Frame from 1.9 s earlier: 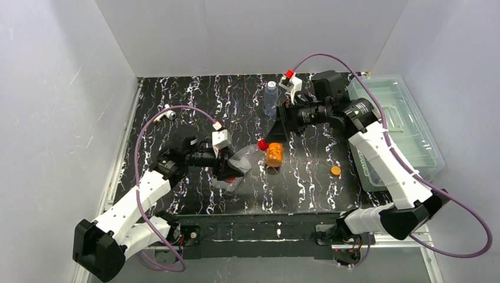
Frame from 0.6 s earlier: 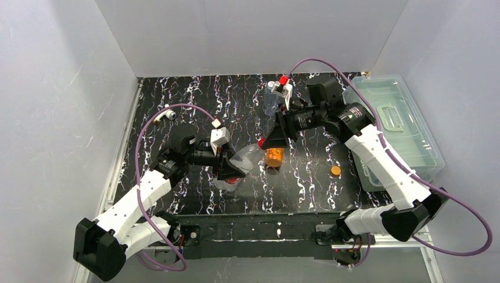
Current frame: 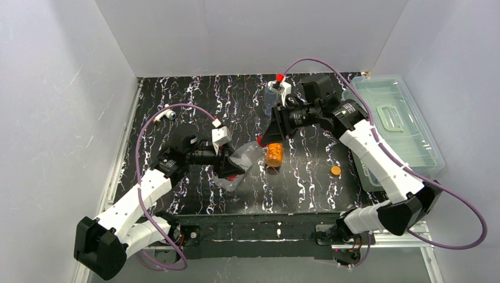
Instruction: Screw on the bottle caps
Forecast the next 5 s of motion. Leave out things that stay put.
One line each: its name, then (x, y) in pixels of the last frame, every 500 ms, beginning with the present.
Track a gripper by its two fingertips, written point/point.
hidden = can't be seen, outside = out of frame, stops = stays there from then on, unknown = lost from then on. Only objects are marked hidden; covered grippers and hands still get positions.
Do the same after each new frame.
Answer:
clear bottle with red label: (237, 165) (234, 153) (230, 145) (231, 144) (233, 145) (234, 146) (238, 123) (243, 112) (245, 106) stops
red bottle cap: (261, 141) (258, 133) (252, 125) (253, 123) (255, 124) (255, 124) hidden hidden hidden hidden hidden
robot's left gripper: (245, 162)/(245, 170) (237, 149)/(241, 157) (228, 139)/(233, 147) (234, 137)/(239, 146) (238, 142)/(243, 151) (238, 142)/(243, 150) (219, 128)/(238, 142) (202, 134)/(223, 144) (200, 139)/(221, 149) stops
robot's right gripper: (259, 142)/(263, 139) (253, 131)/(259, 132) (245, 122)/(252, 125) (238, 119)/(256, 122) (245, 123)/(256, 123) (247, 121)/(256, 121) (243, 92)/(253, 91) (239, 93)/(248, 89) stops

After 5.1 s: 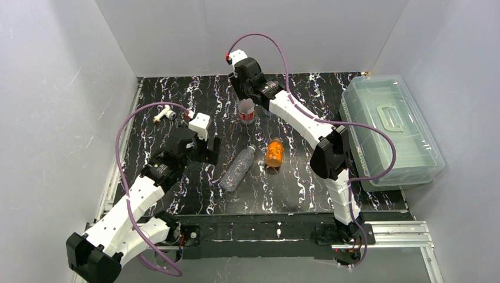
robot's right gripper: (239, 90)/(248, 86) (239, 91)/(249, 86) (238, 91)/(251, 85) (237, 92)/(254, 85) (242, 88)/(264, 80) (293, 109)/(321, 110) (322, 163)/(344, 171) (328, 160)/(343, 172) (331, 164)/(342, 175) (331, 163)/(342, 173) (333, 167)/(340, 174)

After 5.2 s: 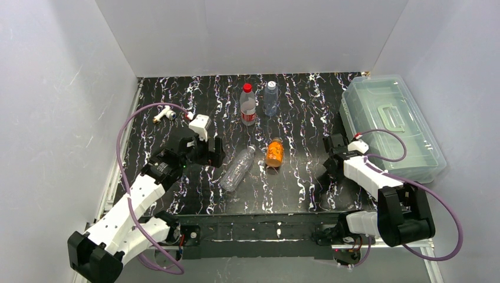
orange bottle: (274, 153) (274, 153) (273, 152) (272, 150) (266, 146) (252, 141) (242, 140) (240, 140) (242, 143) (244, 147) (245, 149)
orange bottle cap: hidden hidden hidden hidden hidden (272, 119) (253, 119) (249, 122) (247, 127) (248, 132) (248, 134)
robot's left gripper: (206, 147)/(226, 154) (224, 148)/(244, 155) (264, 144)/(283, 151) (265, 150)/(282, 156) (271, 147)/(282, 152) (260, 143)/(270, 151) (241, 138)/(251, 149) (239, 137)/(249, 149) (238, 136)/(248, 149) (243, 142)/(251, 155) (244, 145)/(252, 158)
robot's right gripper: (333, 167)/(340, 174) (317, 157)/(326, 162) (304, 156)/(313, 160) (305, 154)/(314, 158) (304, 150)/(314, 153) (286, 124)/(295, 126) (261, 117)/(268, 119) (250, 122)/(255, 124) (248, 125)/(254, 126) (246, 135)/(253, 132) (247, 138)/(255, 135)

